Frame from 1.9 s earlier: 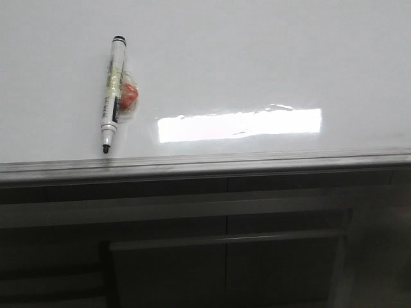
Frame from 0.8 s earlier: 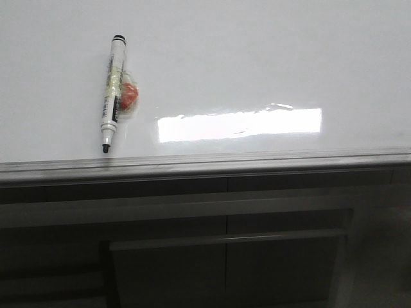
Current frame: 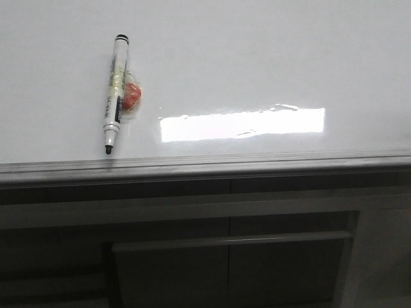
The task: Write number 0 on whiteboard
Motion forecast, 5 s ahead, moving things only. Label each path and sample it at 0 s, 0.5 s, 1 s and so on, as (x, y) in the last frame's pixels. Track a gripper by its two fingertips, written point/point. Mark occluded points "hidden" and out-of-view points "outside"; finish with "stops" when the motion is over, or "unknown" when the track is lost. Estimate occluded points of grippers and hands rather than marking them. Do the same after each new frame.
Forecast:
white marker with taped red magnet: (116, 94) (116, 94) (116, 94) (116, 94) (122, 93) (125, 76) (172, 2) (96, 0) stops
left gripper: outside outside (69, 95)/(129, 85) (82, 113)/(139, 106) (103, 128)/(140, 125) (109, 117)/(130, 116) (133, 60)/(150, 67) (63, 37)/(76, 42) (67, 34)/(79, 40) stops

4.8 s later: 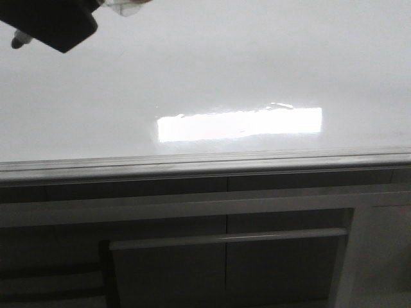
white marker with taped red magnet: (99, 0) (99, 0) (100, 0) (145, 1) (190, 3) (235, 4) (231, 23) (231, 42) (238, 55) (257, 48) (275, 42)
right gripper: outside outside outside outside outside (226, 13)/(244, 14) (221, 32)/(239, 33) (221, 51)/(239, 53) (229, 66)/(248, 67) (247, 60)/(267, 62) (265, 55)/(285, 56)

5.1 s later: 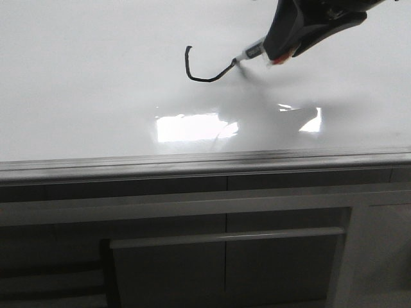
white marker with taped red magnet: (279, 40) (262, 55) (245, 70) (228, 84) hidden hidden hidden hidden (173, 0) hidden hidden
left gripper: outside outside outside outside outside outside outside outside outside (0, 0)/(24, 9) (11, 6)/(34, 18)
right gripper: (268, 54)/(289, 55) (250, 67)/(270, 67) (232, 80)/(250, 79) (213, 94)/(231, 90) outside outside outside outside (193, 0)/(211, 21) (187, 0)/(204, 12) (215, 1)/(186, 15)

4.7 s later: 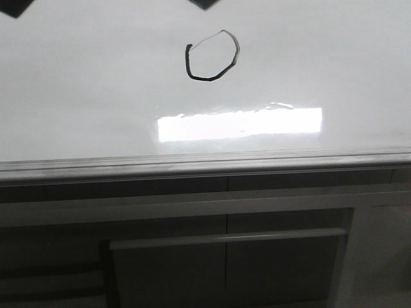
white marker with taped red magnet: hidden hidden (119, 0) (118, 0) (117, 0) (116, 0) hidden hidden (48, 0) (77, 15) (81, 6)
left gripper: (0, 0)/(24, 9) (19, 10)/(40, 23) (38, 20)/(55, 38) (48, 25)/(63, 40) (56, 28)/(70, 38) (64, 31)/(77, 37) (71, 8)/(83, 13) outside (33, 0)/(54, 0) (64, 52)/(80, 53) (68, 44)/(85, 43)
right gripper: (183, 0)/(199, 5) (236, 1)/(177, 21) (288, 2)/(155, 37) outside outside outside outside outside outside outside outside

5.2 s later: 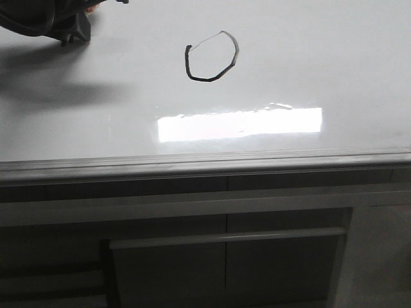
white marker with taped red magnet: (82, 2) (88, 5) (93, 8) stops
left gripper: (69, 40)/(87, 39) (65, 40)/(100, 36) (60, 40)/(113, 34) outside outside outside outside outside outside outside outside

